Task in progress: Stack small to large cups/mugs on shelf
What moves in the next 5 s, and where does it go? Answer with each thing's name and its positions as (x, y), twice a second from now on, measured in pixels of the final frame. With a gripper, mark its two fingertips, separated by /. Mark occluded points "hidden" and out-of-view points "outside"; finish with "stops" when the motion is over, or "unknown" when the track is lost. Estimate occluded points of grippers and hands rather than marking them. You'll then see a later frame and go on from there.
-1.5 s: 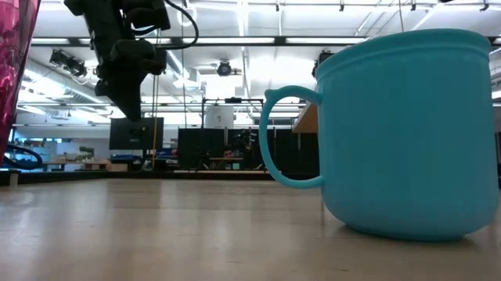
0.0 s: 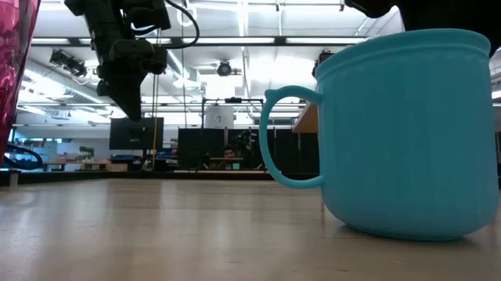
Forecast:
teal mug: (395, 134) (363, 90) (331, 45) (299, 0) (301, 9) (318, 30) (343, 50) (358, 60) (359, 67) stops
robot's left gripper: (138, 121)/(139, 120) (142, 120)/(143, 119) (144, 119)/(145, 118) (147, 118)/(148, 118) stops
robot's right gripper: (423, 107)/(440, 112) (432, 110)/(434, 111) outside outside (326, 0)/(327, 0) (336, 25)/(336, 26) (363, 37)/(363, 37) (372, 59)/(372, 59) (367, 71)/(367, 71) (366, 71)/(367, 71) (371, 78)/(374, 79)

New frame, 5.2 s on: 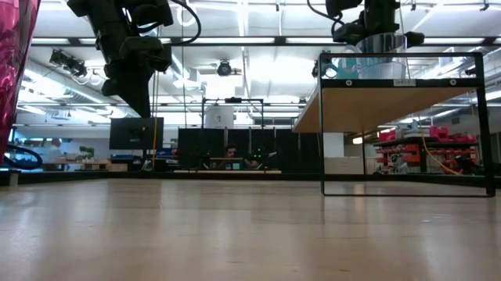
robot's left gripper: (148, 118)/(149, 117) (150, 117)/(150, 117) (150, 117)/(151, 117) (134, 122)/(135, 122) (133, 122)/(134, 122) (138, 121)/(138, 121) (140, 121)/(140, 120) (138, 121)/(138, 121) (91, 126)/(91, 126) (17, 112)/(17, 112) outside
robot's right gripper: (371, 79)/(376, 80) (373, 72)/(381, 73) (374, 48)/(382, 51) (389, 2)/(397, 8) (399, 52)/(400, 52) (392, 74)/(392, 74) (380, 78)/(381, 78) (385, 61)/(386, 62) outside outside outside

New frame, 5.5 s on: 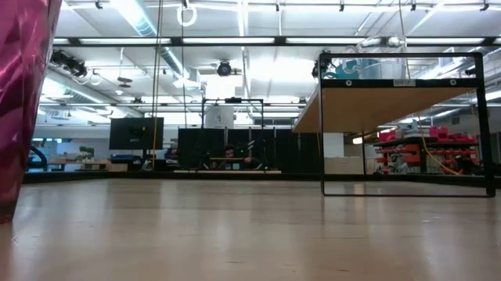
pink faceted tumbler: (14, 94) (14, 94) (17, 95) (18, 95) (25, 98) (36, 102) (43, 105) (67, 109) (100, 114) (113, 116) (135, 114)
robot's left gripper: outside outside outside outside outside outside outside (29, 48)/(32, 32) (87, 67)/(92, 52) outside (20, 79)/(19, 59)

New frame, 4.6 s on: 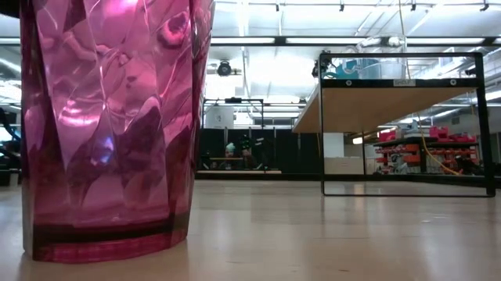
pink faceted tumbler: (113, 116) (141, 114) (205, 110) (229, 109) (232, 109) (238, 111) (262, 111) (325, 111) (389, 114) (419, 114) (439, 111)
robot's left gripper: outside (42, 73)/(41, 50) (128, 70)/(129, 38) (110, 85)/(103, 57) (151, 160)/(141, 149) (154, 167)/(127, 154) (198, 132)/(180, 103) (248, 108)/(242, 70) (310, 146)/(319, 114) (312, 152)/(323, 126) (335, 135)/(350, 108)
robot's right gripper: outside outside outside outside (499, 39)/outside (499, 35)/outside (497, 35)/outside (441, 47)/(447, 63) (496, 42)/outside outside outside

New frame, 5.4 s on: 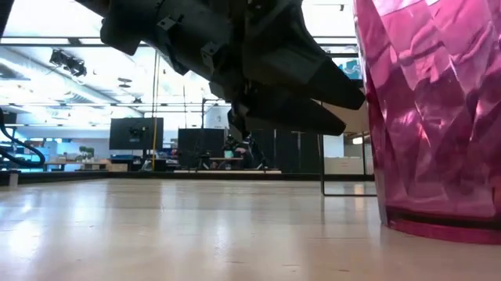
pink faceted tumbler: (448, 109) (451, 108) (451, 108) (455, 108) (459, 108) hidden hidden hidden (296, 30) (318, 54) (326, 67)
robot's left gripper: (342, 130)/(358, 104) (346, 128)/(361, 104) (347, 126)/(362, 101) (347, 126)/(362, 101) (347, 126)/(362, 101) (342, 132)/(358, 105) (273, 196)/(287, 176) (278, 192)/(294, 171) (281, 188)/(302, 168) (284, 188)/(304, 174) (294, 189)/(311, 176)
robot's right gripper: outside outside outside/(468, 7) (456, 17)/(461, 26) (461, 34)/(466, 42) (462, 38)/(463, 39) outside outside (310, 0)/(311, 0) (336, 38)/(336, 38) (339, 52)/(339, 52)

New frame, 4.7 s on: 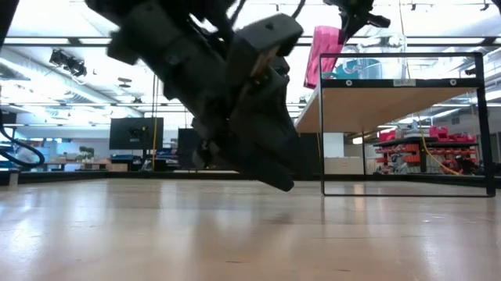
pink faceted tumbler: (324, 59) (326, 73) (340, 73) (342, 76) (341, 76) (338, 79) stops
robot's left gripper: (291, 188)/(309, 175) (294, 189)/(311, 176) (294, 189)/(311, 176) (294, 189)/(311, 176) (294, 188)/(311, 176) (295, 188)/(312, 175) (295, 188)/(312, 175) (295, 188)/(312, 175) (295, 188)/(312, 176) (294, 188)/(312, 175) (342, 129)/(359, 100)
robot's right gripper: (339, 41)/(339, 41) (340, 55)/(340, 56) (362, 53)/(362, 53) (357, 62)/(357, 63) (355, 62)/(355, 62) (351, 67)/(353, 67) (347, 67)/(350, 68) (345, 66)/(350, 67) (349, 35)/(354, 37) outside outside

